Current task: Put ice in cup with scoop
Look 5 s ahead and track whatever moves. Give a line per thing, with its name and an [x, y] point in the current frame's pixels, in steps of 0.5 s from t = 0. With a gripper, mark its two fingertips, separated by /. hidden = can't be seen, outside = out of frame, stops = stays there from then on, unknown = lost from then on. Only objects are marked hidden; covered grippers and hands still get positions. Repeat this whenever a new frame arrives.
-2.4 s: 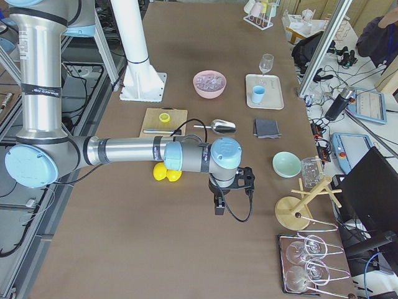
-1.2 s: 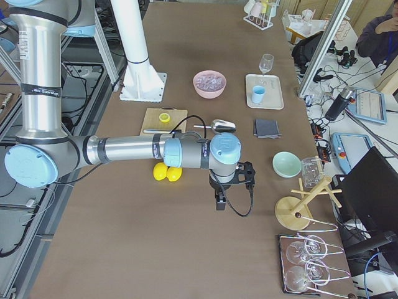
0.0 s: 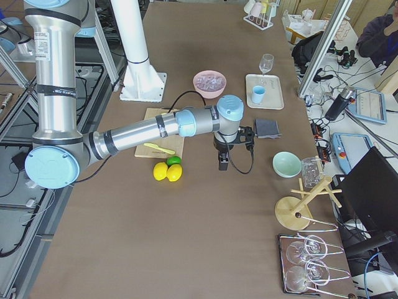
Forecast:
metal scoop: hidden hidden [220, 126] [220, 126] [220, 126] [220, 126] [220, 127] [220, 127] [223, 120] [225, 114] [224, 112]
robot's left gripper: [230, 4]/[225, 9] [227, 16]/[219, 20] [227, 24]/[217, 27] [233, 33]/[223, 35] [228, 42]/[217, 43] [229, 50]/[217, 52] [226, 63]/[213, 65] [226, 66]/[213, 68] stops
robot's right gripper: [218, 140]/[219, 158] [212, 124]/[213, 138] [202, 120]/[202, 133] [199, 124]/[198, 136] [199, 122]/[198, 134] [199, 122]/[198, 134] [198, 126]/[197, 133] [198, 127]/[197, 130] [197, 121]/[197, 124] [210, 121]/[212, 124] [208, 122]/[211, 124]

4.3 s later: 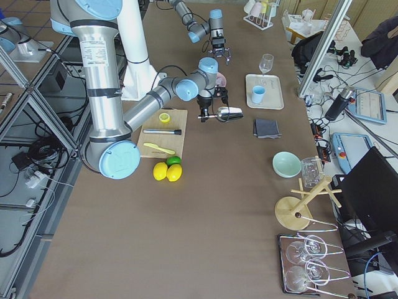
metal scoop: [226, 114] [224, 113] [222, 112] [219, 105] [214, 90] [212, 83] [210, 79] [209, 74] [208, 76] [208, 79] [210, 80]
robot's left gripper: [227, 66]/[214, 68] [225, 67]/[212, 68] [223, 70]/[210, 70] [220, 73]/[207, 73] [218, 75]/[205, 74] stops
robot's right gripper: [206, 120]/[208, 123] [210, 123]/[212, 126] [205, 120]/[208, 122] [204, 113]/[207, 115] [199, 95]/[203, 96] [193, 82]/[196, 84] [192, 76]/[195, 78] [192, 76]/[195, 78] [189, 77]/[192, 79] [189, 80]/[192, 81] [191, 83]/[194, 85]

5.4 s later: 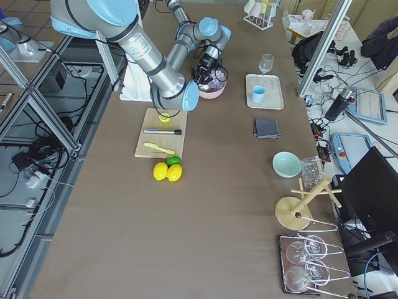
metal scoop: [211, 81] [210, 84] [210, 86] [209, 87] [209, 87] [209, 85] [209, 84] [209, 82] [210, 81] [217, 78] [225, 79]
robot's right gripper: [192, 87]/[195, 89] [193, 93]/[196, 94] [193, 97]/[196, 98] [194, 100]/[197, 101] [193, 101]/[197, 102] [193, 101]/[197, 102] [192, 99]/[196, 100] [192, 98]/[196, 99] [195, 96]/[198, 97] [200, 92]/[203, 94] [208, 91]/[211, 94]

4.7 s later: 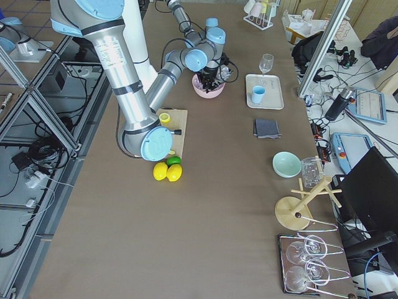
metal scoop: [221, 77] [229, 81] [238, 85] [245, 86] [247, 85] [245, 83] [244, 81] [243, 79] [239, 82] [232, 96] [225, 110]
robot's left gripper: [219, 75]/[206, 75] [220, 75]/[207, 75] [221, 74]/[208, 75] [222, 74]/[209, 75] [222, 74]/[209, 75] [222, 74]/[209, 75] [222, 74]/[209, 75] [222, 74]/[209, 75] [222, 74]/[209, 75] [222, 73]/[209, 75] [225, 68]/[212, 69]
robot's right gripper: [203, 91]/[206, 93] [213, 94]/[215, 96] [222, 91]/[224, 93] [229, 85]/[230, 87] [227, 82]/[228, 84] [224, 79]/[224, 81] [223, 74]/[224, 77] [223, 74]/[223, 77] [216, 80]/[216, 83] [207, 96]/[207, 99] [202, 108]/[201, 111]

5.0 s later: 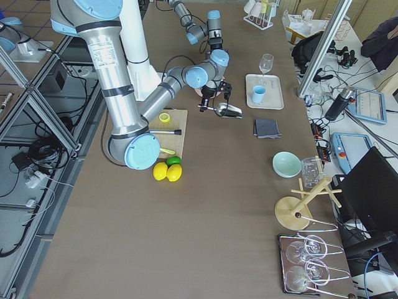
metal scoop: [225, 110] [221, 117] [218, 123] [216, 127] [216, 129] [216, 129] [216, 129] [216, 130] [216, 130] [216, 130] hidden
robot's left gripper: [225, 68]/[212, 69] [228, 51]/[215, 54] [232, 35]/[220, 38] [236, 17]/[227, 22] [233, 3]/[227, 9] outside/[225, 4] outside/[225, 4] outside/[225, 4] [224, 1]/[221, 5] stops
robot's right gripper: [202, 109]/[201, 111] [198, 117]/[197, 120] [197, 122]/[197, 125] [194, 126]/[194, 129] [193, 128]/[193, 130] [193, 127]/[193, 132] [194, 119]/[193, 131] [201, 116]/[202, 128] [205, 120]/[209, 132] [209, 127]/[212, 140] [212, 141]/[216, 154]

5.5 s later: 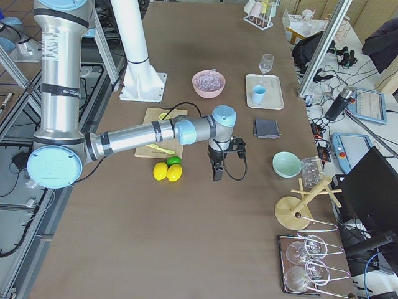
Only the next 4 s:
robot's right gripper: [212, 162]/[215, 178] [214, 182]/[215, 201] [216, 187]/[215, 208] [215, 191]/[214, 212] [214, 194]/[213, 215] [215, 195]/[214, 216] [217, 193]/[216, 214] [216, 195]/[215, 216] [215, 196]/[214, 217]

